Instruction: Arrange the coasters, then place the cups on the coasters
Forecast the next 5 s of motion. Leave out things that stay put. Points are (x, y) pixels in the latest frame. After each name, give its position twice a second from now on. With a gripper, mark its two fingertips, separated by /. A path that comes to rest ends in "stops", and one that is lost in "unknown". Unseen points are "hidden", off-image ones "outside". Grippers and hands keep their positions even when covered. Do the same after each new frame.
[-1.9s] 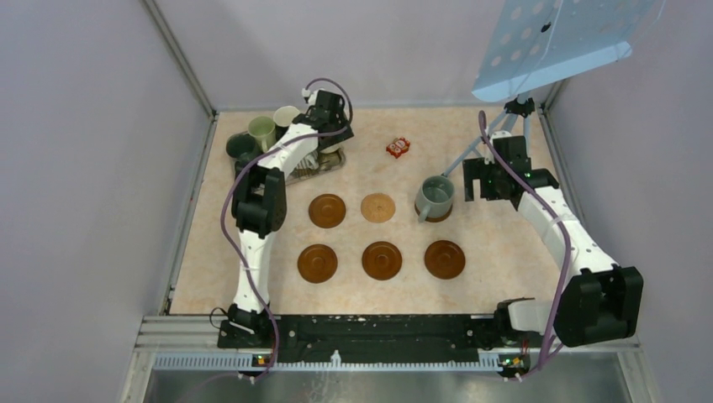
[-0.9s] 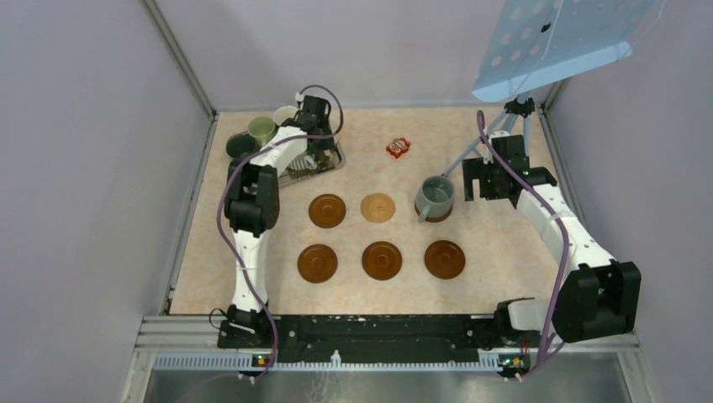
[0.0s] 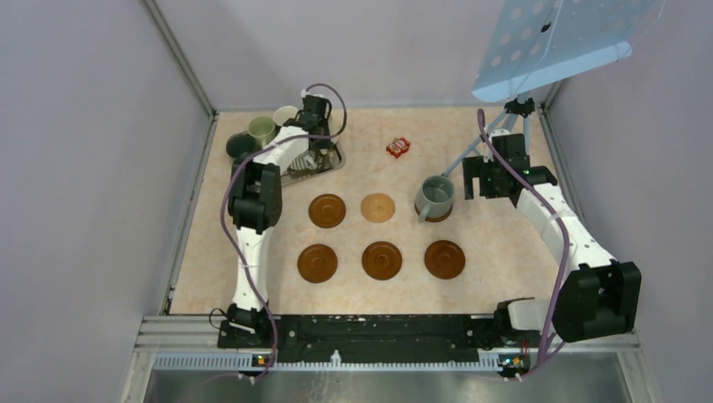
cream mug: (324, 139) (354, 138) (385, 158) (419, 196) (442, 230) (451, 249) stops
robot's left gripper: (323, 146)/(326, 146) (341, 150)/(345, 150) (372, 171)/(375, 173) (402, 213)/(406, 217) (423, 250)/(426, 253) (433, 260)/(436, 263) (431, 264)/(434, 268) (432, 265)/(435, 268) (434, 262)/(441, 268) (433, 251)/(451, 267) (404, 213)/(429, 235)
robot's right gripper: (469, 191)/(502, 188) (468, 190)/(501, 186) (473, 191)/(507, 190) (488, 194)/(523, 196) (495, 194)/(530, 200) (494, 200)/(529, 207) (494, 202)/(529, 208) stops

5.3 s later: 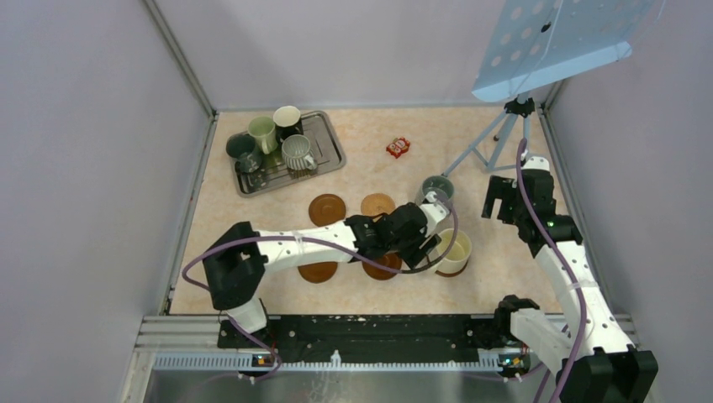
ribbed grey-white mug: (297, 154) (297, 154) (297, 154) (297, 154) (297, 154) (297, 154) hidden hidden hidden (307, 150) (363, 175)
robot's left gripper: (407, 236)/(423, 255) (411, 252)/(425, 271) (404, 248)/(421, 274) (351, 160)/(375, 175) (294, 159)/(323, 155) (295, 172)/(321, 167) (295, 174)/(315, 169) (295, 171)/(304, 168) (296, 175)/(300, 174) (307, 170)/(311, 170) (355, 196)/(359, 198)
robot's right gripper: (489, 205)/(524, 210) (489, 205)/(524, 210) (487, 206)/(523, 209) (476, 196)/(512, 194) (476, 189)/(510, 186) (479, 192)/(513, 190) (482, 193)/(515, 190) stops

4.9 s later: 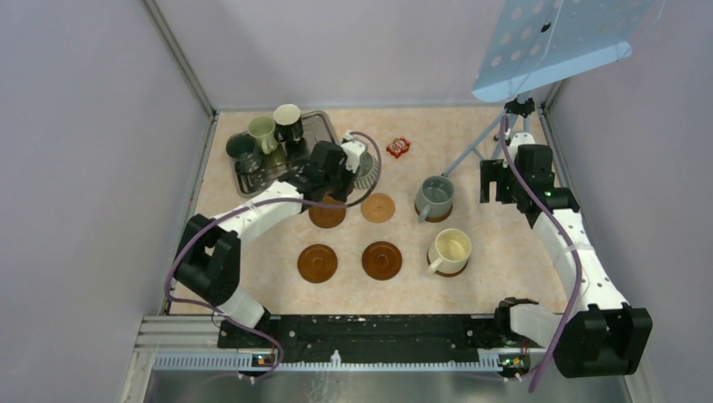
ribbed grey-white mug: (361, 170) (370, 188) (375, 197) stops
robot's left gripper: (347, 186)/(351, 189) (357, 206)/(360, 208) (358, 211)/(362, 213) (363, 217)/(366, 219) (366, 217)/(370, 219) (369, 215)/(373, 217) (366, 213)/(377, 220) (365, 209)/(380, 217) (364, 209)/(380, 218) (332, 158)/(362, 169) (251, 138)/(281, 137)

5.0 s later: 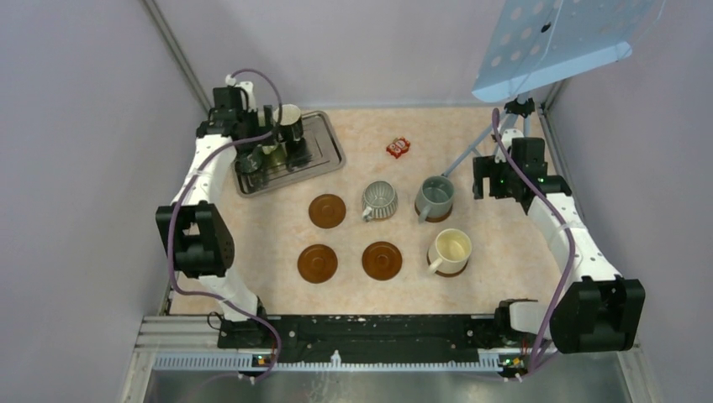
dark green mug: (244, 153) (244, 153) (244, 152) (243, 141) (248, 122) (345, 184) (368, 230) (376, 241) (378, 249) stops
robot's left gripper: (243, 141)/(272, 139) (222, 160)/(246, 161) (238, 167)/(246, 167) (241, 167)/(244, 167) (247, 136)/(250, 137) (334, 199)/(338, 201) (354, 242)/(356, 245) (367, 252)/(369, 255) (363, 260)/(365, 263) (367, 261)/(369, 264) (365, 260)/(372, 268)
robot's right gripper: (475, 188)/(506, 185) (473, 185)/(504, 181) (474, 185)/(504, 182) (474, 184)/(505, 180) (474, 184)/(505, 179) (485, 190)/(519, 186) (493, 195)/(529, 191) stops

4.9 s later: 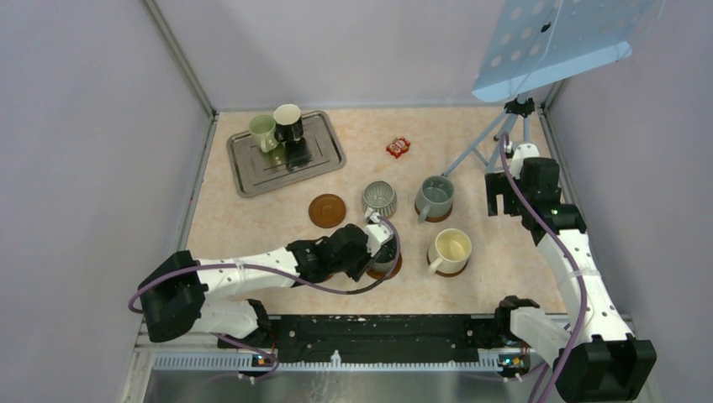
robot's left gripper: (366, 260)/(371, 266) (357, 255)/(370, 275) (348, 236)/(354, 246) (353, 247)/(359, 261) (336, 231)/(344, 243) (353, 200)/(369, 218) (358, 205)/(371, 220) (355, 202)/(372, 219) (309, 131)/(336, 141) (244, 130)/(271, 128) (246, 139)/(266, 139)
robot's right gripper: (493, 201)/(529, 196) (492, 205)/(528, 200) (491, 204)/(526, 199) (491, 205)/(525, 200) (490, 205)/(525, 200) (488, 203)/(522, 199) (488, 203)/(522, 199) (488, 203)/(522, 199) (485, 197)/(519, 193) (484, 184)/(517, 180) (485, 183)/(518, 179)

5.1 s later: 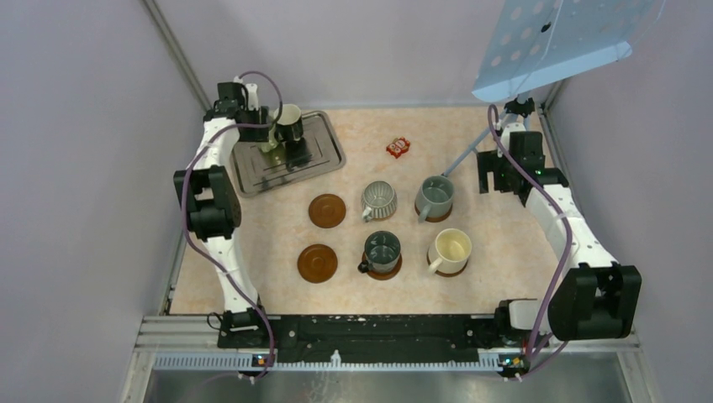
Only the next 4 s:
light green mug: (263, 134) (262, 133) (261, 132) (246, 115) (268, 120) (318, 189) (322, 198) stops
robot's left gripper: (247, 140)/(267, 140) (255, 150)/(270, 149) (261, 147)/(263, 147) (244, 136)/(247, 136) (267, 140)/(269, 141) (310, 207)/(312, 209) (312, 215)/(314, 216) stops

